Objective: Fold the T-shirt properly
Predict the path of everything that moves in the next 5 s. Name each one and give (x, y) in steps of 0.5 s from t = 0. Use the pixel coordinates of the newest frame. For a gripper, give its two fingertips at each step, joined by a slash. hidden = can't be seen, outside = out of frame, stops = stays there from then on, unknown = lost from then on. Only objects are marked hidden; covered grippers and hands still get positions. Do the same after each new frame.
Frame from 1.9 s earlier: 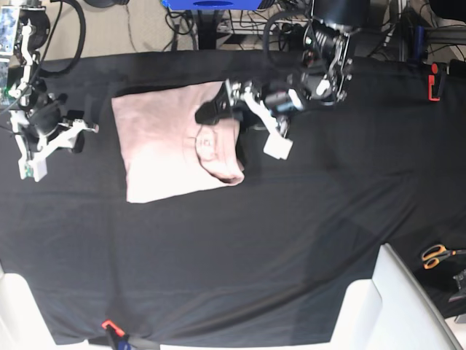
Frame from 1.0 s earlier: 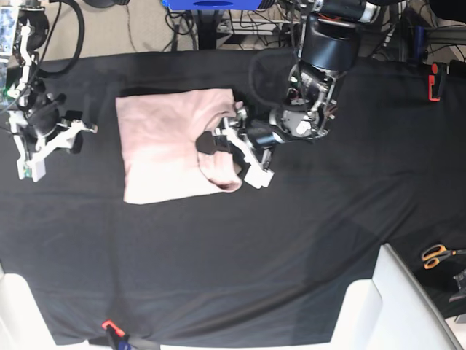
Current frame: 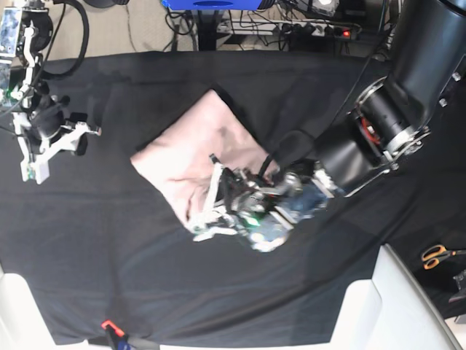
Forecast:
pink T-shirt: (204, 162) (187, 169) (186, 171) (187, 171) (188, 171) (188, 171) stops
robot's left gripper: (222, 190)/(219, 185) (185, 198)/(185, 191) (190, 187)/(190, 181) (196, 184)/(196, 178) (206, 213)/(207, 175) (194, 267)/(186, 229) (184, 234)/(184, 234) (189, 159)/(189, 158) (206, 138)/(206, 138) (210, 181)/(210, 181) (289, 165)/(289, 165)
robot's right gripper: (81, 156)/(65, 153) (81, 156)/(65, 153) (80, 156)/(64, 153) (80, 156)/(64, 153) (80, 156)/(64, 153) (81, 155)/(65, 152) (137, 147)/(119, 149) (156, 162)/(156, 162) (154, 156)/(154, 156) (161, 177)/(161, 177) (170, 210)/(170, 210)

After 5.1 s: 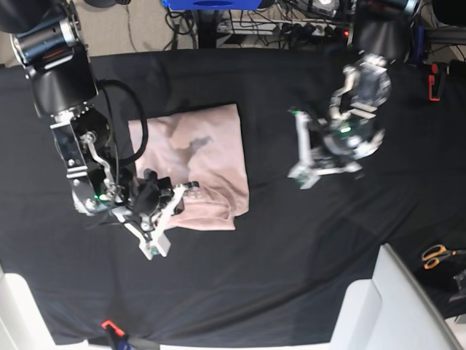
pink T-shirt: (191, 169) (188, 172) (186, 173) (187, 173) (187, 174) (183, 179) stops
robot's left gripper: (306, 154)/(306, 154) (338, 133)/(338, 133) (333, 131)/(333, 131) (329, 124)/(329, 124) (329, 124)/(329, 123) (329, 122)/(329, 122) (328, 123)/(328, 123) (328, 124)/(328, 124) (326, 126)/(326, 126) (325, 125)/(325, 125) (311, 48)/(311, 48)
robot's right gripper: (179, 212)/(179, 212) (164, 217)/(164, 217) (153, 219)/(153, 219) (161, 214)/(161, 214) (172, 204)/(172, 204) (175, 217)/(174, 217) (151, 229)/(151, 229) (161, 212)/(161, 212) (154, 174)/(153, 174) (169, 145)/(169, 145) (120, 73)/(120, 73)

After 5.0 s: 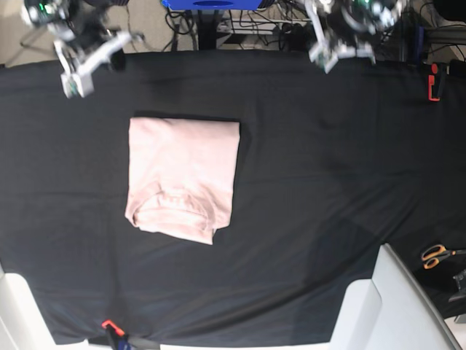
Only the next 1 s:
robot's left gripper: (311, 48)/(311, 48) outside (299, 32)/(299, 32)
robot's right gripper: (120, 73)/(120, 73) outside (150, 10)/(150, 10)

